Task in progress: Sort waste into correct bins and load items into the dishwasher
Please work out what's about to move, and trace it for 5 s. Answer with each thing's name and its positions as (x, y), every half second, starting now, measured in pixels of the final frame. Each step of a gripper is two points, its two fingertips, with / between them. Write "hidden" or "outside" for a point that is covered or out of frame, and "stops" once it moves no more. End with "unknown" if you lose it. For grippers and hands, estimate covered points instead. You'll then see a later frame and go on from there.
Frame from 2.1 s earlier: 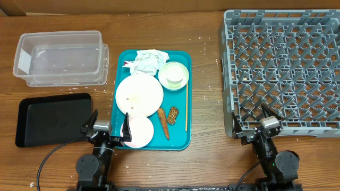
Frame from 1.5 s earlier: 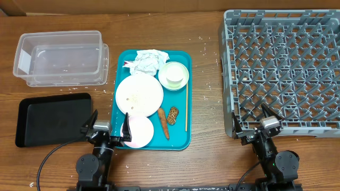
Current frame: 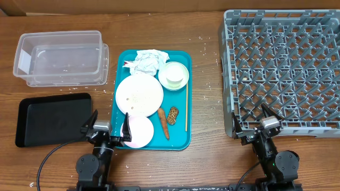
robot's left gripper: (98, 111)/(126, 113) (112, 108)/(138, 116) (117, 102)/(142, 113) (132, 92)/(155, 93) (130, 98)/(159, 98) (150, 94)/(170, 95) (165, 101)/(183, 108) (162, 86)/(181, 91) (141, 47)/(161, 47) (145, 57)/(161, 57) (146, 60)/(161, 60)

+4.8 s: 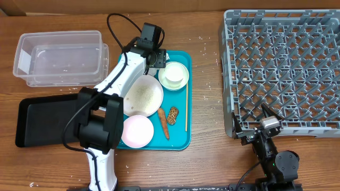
crumpled white napkin: (146, 63) (146, 63) (146, 63) (146, 63) (146, 63) (146, 63) (146, 63) (145, 60) hidden hidden (72, 63)
robot's left gripper: (145, 59)/(161, 59) (149, 62)/(160, 63) (154, 63)/(155, 63) (145, 61)/(165, 63) (143, 58)/(163, 60) (147, 60)/(159, 62) (152, 63)/(152, 63) (150, 55)/(150, 55) (134, 38)/(134, 38) (66, 23)/(66, 23) (57, 39)/(81, 24)

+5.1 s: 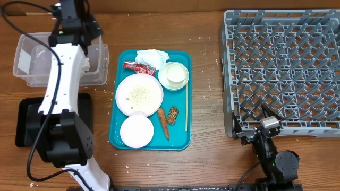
red wrapper: (140, 68) (140, 68) (140, 68) (140, 68) (140, 68) (140, 68) (140, 68) (140, 69) (141, 70) (137, 59) (122, 49)
robot's left gripper: (67, 40)/(91, 27) (128, 53)/(151, 45) (133, 69)/(150, 55) (132, 69)/(144, 58) (132, 68)/(144, 57) (134, 70)/(144, 59) (134, 69)/(145, 58) (137, 66)/(142, 61) (139, 68)/(139, 68) (136, 51)/(136, 51) (123, 32)/(123, 32)

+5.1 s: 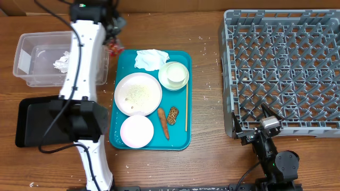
red wrapper: (114, 47) (78, 60) (78, 63) (78, 63) (78, 63) (78, 63) (78, 63) (79, 63) (80, 62) stops
folded white napkin: (151, 59) (151, 59) (151, 59) (151, 59) (151, 59) (152, 60) (148, 53) (142, 43) hidden hidden (65, 60)
robot's left gripper: (112, 32)/(112, 32) (61, 51)/(77, 29) (118, 35)/(140, 24) (134, 54)/(154, 48) (135, 60)/(154, 56) (136, 64)/(155, 61) (142, 63)/(145, 63) (107, 18)/(107, 18) (51, 51)/(70, 34) (80, 55)/(103, 40) (103, 77)/(133, 67)

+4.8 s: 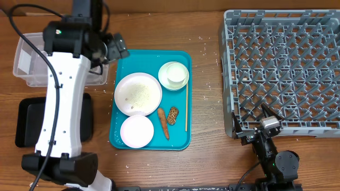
robot's left gripper: (92, 65)/(121, 52) (118, 101)/(149, 94) (139, 128)/(161, 124) (141, 131)/(160, 128) (143, 104)/(163, 102) (140, 60)/(159, 59) (135, 68)/(157, 67) (110, 70)/(136, 62) (82, 62)/(107, 49) (79, 70)/(102, 56) (79, 70)/(103, 57)
robot's right gripper: (233, 113)/(261, 104) (233, 113)/(261, 104) (233, 113)/(261, 104) (233, 113)/(261, 104) (233, 113)/(261, 104) (233, 113)/(261, 104) (233, 113)/(261, 104) (233, 113)/(261, 104) (232, 112)/(261, 101) (222, 153)/(244, 121) (224, 120)/(243, 91)

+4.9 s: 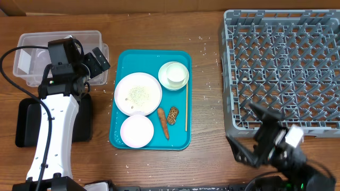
robot's right gripper: (228, 132)/(250, 101) (191, 95)/(205, 80) (157, 108)/(177, 97) (168, 98)/(191, 101) (164, 111)/(188, 115) (165, 109)/(185, 115) (169, 110)/(181, 114) (170, 114)/(178, 116) (171, 113)/(181, 116) (170, 114)/(179, 116) (163, 105)/(179, 108)

